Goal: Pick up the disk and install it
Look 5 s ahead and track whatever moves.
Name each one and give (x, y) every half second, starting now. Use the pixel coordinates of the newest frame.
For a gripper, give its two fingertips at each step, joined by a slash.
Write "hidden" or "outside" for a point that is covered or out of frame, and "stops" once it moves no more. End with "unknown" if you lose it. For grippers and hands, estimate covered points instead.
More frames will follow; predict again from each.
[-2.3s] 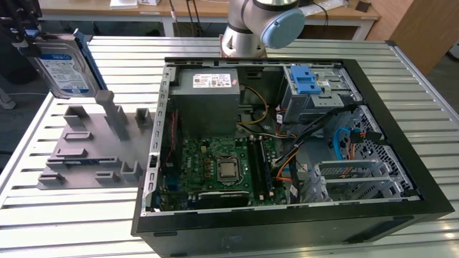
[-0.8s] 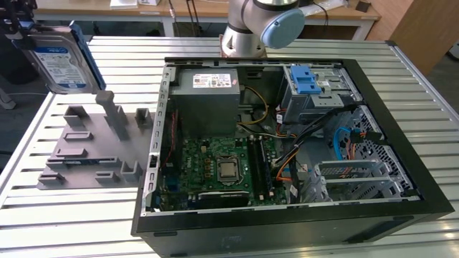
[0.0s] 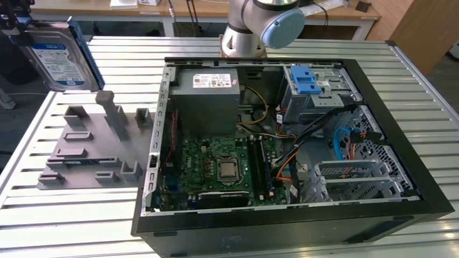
hard drive in blue caddy: (62, 57) (60, 54) (58, 52) (57, 49) (55, 46) (53, 44) (51, 41) (49, 38) (47, 35) (45, 31) (42, 28)
gripper: (33, 37)/(26, 45) (31, 34)/(24, 43) (30, 32)/(22, 40) (28, 29)/(20, 38) (26, 26)/(18, 35) (24, 23)/(16, 31) (22, 19)/(13, 28) (19, 16)/(11, 24) (17, 12)/(8, 21) (14, 8)/(5, 16) (11, 3)/(1, 11)

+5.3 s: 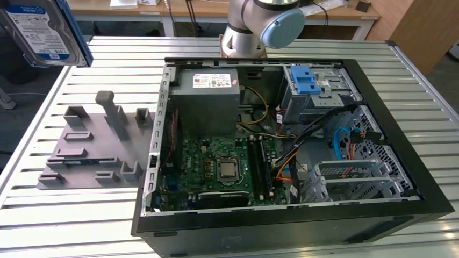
hard drive in blue caddy: (41, 26) (38, 22) (36, 18) (34, 15) (33, 17) (33, 19) (33, 21) (35, 24) (37, 27) (39, 30) (43, 32)
gripper: outside outside outside outside outside outside outside outside outside outside (8, 1)/outside

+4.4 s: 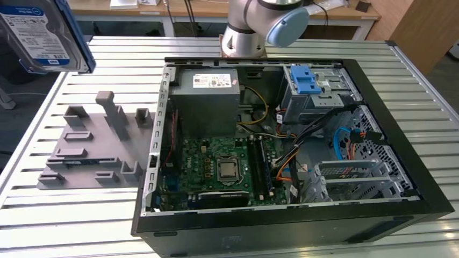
hard drive in blue caddy: (39, 29) (42, 31) (47, 33) (51, 35) (55, 37) (58, 39) (62, 40) (65, 42) (68, 44) (71, 45) (73, 46)
gripper: outside (7, 1)/outside (12, 3)/(1, 12) (16, 4)/(5, 14) (20, 5)/(9, 15) (23, 7)/(13, 17) (27, 9)/(17, 19) (30, 11)/(20, 21) (34, 12)/(24, 23) (39, 14)/(29, 25) (41, 15)/(31, 26)

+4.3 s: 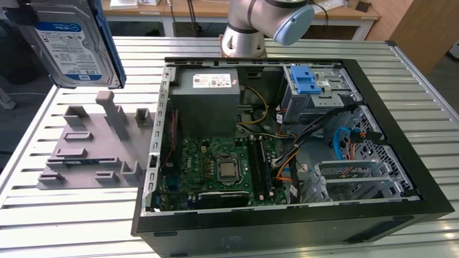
hard drive in blue caddy: (70, 45) (72, 46) (75, 47) (77, 48) (81, 48) (87, 49) (93, 49) (101, 50) (109, 50) (117, 50) (126, 50)
gripper: (37, 14)/(27, 24) (40, 15)/(31, 26) (41, 15)/(32, 26) (42, 16)/(33, 27) (48, 17)/(40, 28) (56, 18)/(48, 29) (59, 19)/(51, 30) (60, 19)/(52, 30) (68, 19)/(61, 30) (81, 19)/(75, 30) (96, 20)/(90, 31)

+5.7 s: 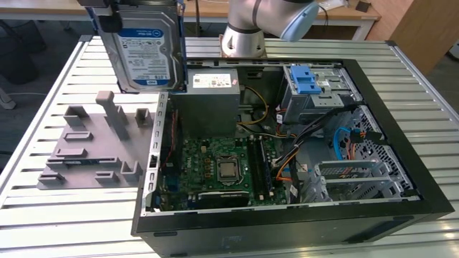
hard drive in blue caddy: (146, 50) (157, 50) (169, 51) (180, 51) (191, 51) (202, 51) (213, 51) (221, 52) (225, 52) (228, 52) (234, 53)
gripper: (116, 20)/(111, 31) (129, 21)/(125, 32) (141, 21)/(138, 32) (153, 22)/(150, 33) (165, 22)/(163, 33) (177, 22)/(176, 33) (189, 23)/(189, 34) (197, 23)/(197, 34) (199, 23)/(199, 34) (203, 24)/(203, 35) (208, 25)/(209, 35)

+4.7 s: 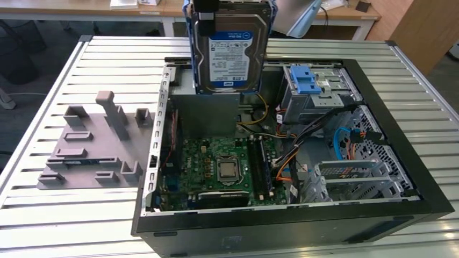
hard drive in blue caddy: (230, 52) (236, 53) (240, 55) (244, 56) (250, 56) (255, 57) (258, 58) (260, 59) stops
gripper: (205, 24)/(205, 35) (211, 25)/(212, 36) (216, 26)/(217, 38) (219, 28)/(220, 39) (225, 28)/(226, 39) (232, 29)/(234, 40) (234, 30)/(236, 41) (236, 31)/(237, 42) stops

